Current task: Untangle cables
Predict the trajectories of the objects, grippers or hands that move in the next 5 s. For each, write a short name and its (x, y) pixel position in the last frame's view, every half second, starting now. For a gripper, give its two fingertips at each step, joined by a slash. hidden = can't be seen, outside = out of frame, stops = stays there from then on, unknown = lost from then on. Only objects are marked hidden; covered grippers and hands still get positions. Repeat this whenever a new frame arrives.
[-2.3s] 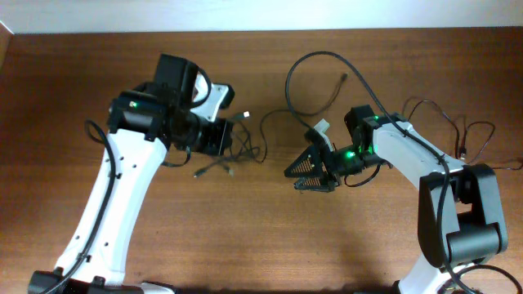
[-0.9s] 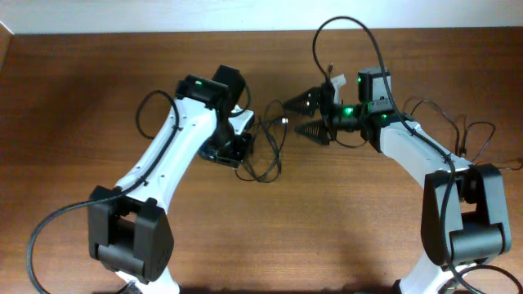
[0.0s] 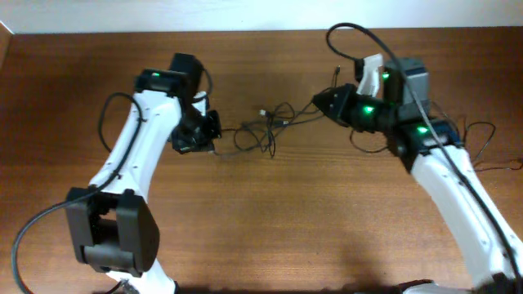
long black cable: (293, 117) (288, 98) (415, 135) (385, 108) (374, 81) (379, 86) (390, 96) (398, 104) (401, 109) (405, 115) (405, 116)
thin black USB cable: (255, 134) (177, 113) (143, 137) (187, 144) (207, 150) (210, 152) (206, 150) (207, 149) (223, 151) (238, 153) (243, 152)
robot's left gripper: (214, 148)/(214, 148) (100, 111)/(100, 111) (85, 116)/(85, 116) (161, 114)/(161, 114) (202, 126)/(202, 126) (201, 127)/(201, 127) (190, 126)/(190, 126) (193, 123)/(193, 123) (212, 98)/(212, 98) (215, 121)/(215, 121) (223, 112)/(223, 112)
robot's right gripper: (316, 100)/(316, 100) (390, 83)/(390, 83) (418, 80)/(418, 80) (365, 53)/(365, 53) outside (425, 90)/(438, 94) (439, 119)/(488, 126) (367, 119)/(397, 129) (300, 121)/(315, 114) (261, 123)/(285, 113) (255, 111)/(276, 102)

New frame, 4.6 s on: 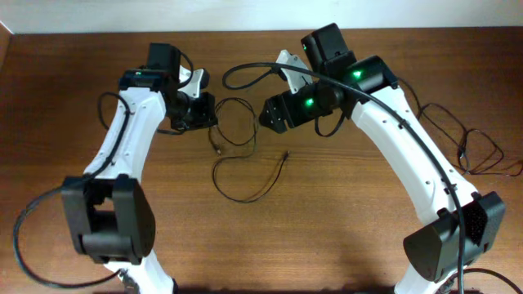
thin black USB cable: (241, 154) (244, 152) (250, 150) (256, 147) stops
robot's left gripper: (217, 120)/(217, 120) (224, 117)/(224, 117) (243, 114)/(243, 114) (248, 112)/(248, 112) (242, 114)/(242, 114) (247, 114)/(247, 114) stops
robot's right gripper: (261, 121)/(287, 110) (252, 109)/(272, 100) (250, 102)/(267, 95) (250, 106)/(268, 96) (252, 117)/(263, 92) (253, 107)/(264, 81) (263, 117)/(263, 116) (257, 107)/(264, 99) (271, 119)/(282, 99) (281, 112)/(290, 105) (289, 119)/(295, 116)

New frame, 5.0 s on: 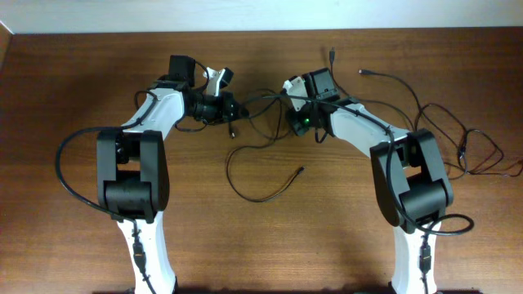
thin black USB cable: (259, 147) (265, 136) (270, 138) (257, 139) (225, 113) (251, 140) (256, 144) (257, 139) stops
robot's left gripper: (247, 113)/(247, 113) (244, 115)/(244, 115) (244, 116)/(244, 116) (241, 112)/(241, 112) (203, 86)/(203, 86) (259, 136)/(259, 136) (238, 136)/(274, 134) (197, 111)/(235, 108) (191, 111)/(230, 108) stops
robot's right gripper: (289, 119)/(295, 116) (290, 101)/(290, 101) (296, 113)/(322, 107) (312, 149)/(349, 145) (342, 133)/(379, 141) (345, 133)/(382, 141) (345, 133)/(382, 141) (345, 133)/(382, 141) (325, 120)/(333, 121) (336, 123)/(336, 123) (295, 98)/(331, 97)

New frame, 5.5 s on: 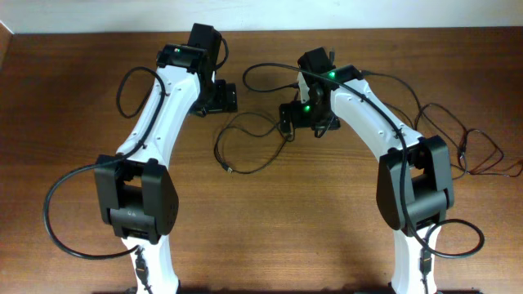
thin black USB cable: (257, 139) (308, 115) (362, 105) (389, 121) (396, 143) stops
robot's left gripper: (191, 111)/(230, 108) (191, 111)/(229, 108) (191, 111)/(229, 108) (191, 111)/(229, 108) (191, 111)/(229, 108) (191, 111)/(229, 108) (191, 111)/(229, 108) (191, 111)/(229, 108) (191, 111)/(229, 108) (191, 111)/(229, 108) (176, 88)/(221, 82)
robot's right gripper: (282, 128)/(315, 126) (321, 94)/(321, 94) (427, 33)/(427, 33) (353, 101)/(391, 109) stops

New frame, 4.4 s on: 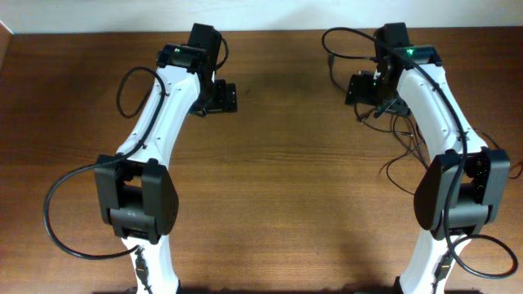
robot's left gripper: (191, 111)/(229, 108) (182, 94)/(224, 88) (158, 86)/(209, 79) (151, 116)/(203, 110) (184, 120)/(227, 117) (189, 160)/(226, 160) (170, 182)/(210, 184) (149, 179)/(193, 180) stops

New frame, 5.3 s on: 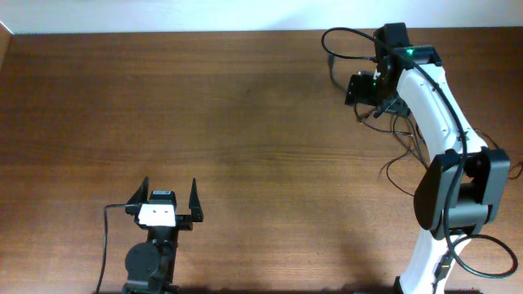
robot's right gripper: (352, 101)/(389, 110) (324, 100)/(362, 104) (358, 69)/(407, 75) (416, 98)/(473, 103) (464, 181)/(520, 196) (424, 171)/(472, 164) (399, 166)/(438, 169) (379, 178)/(423, 174) (386, 177)/(431, 175) stops

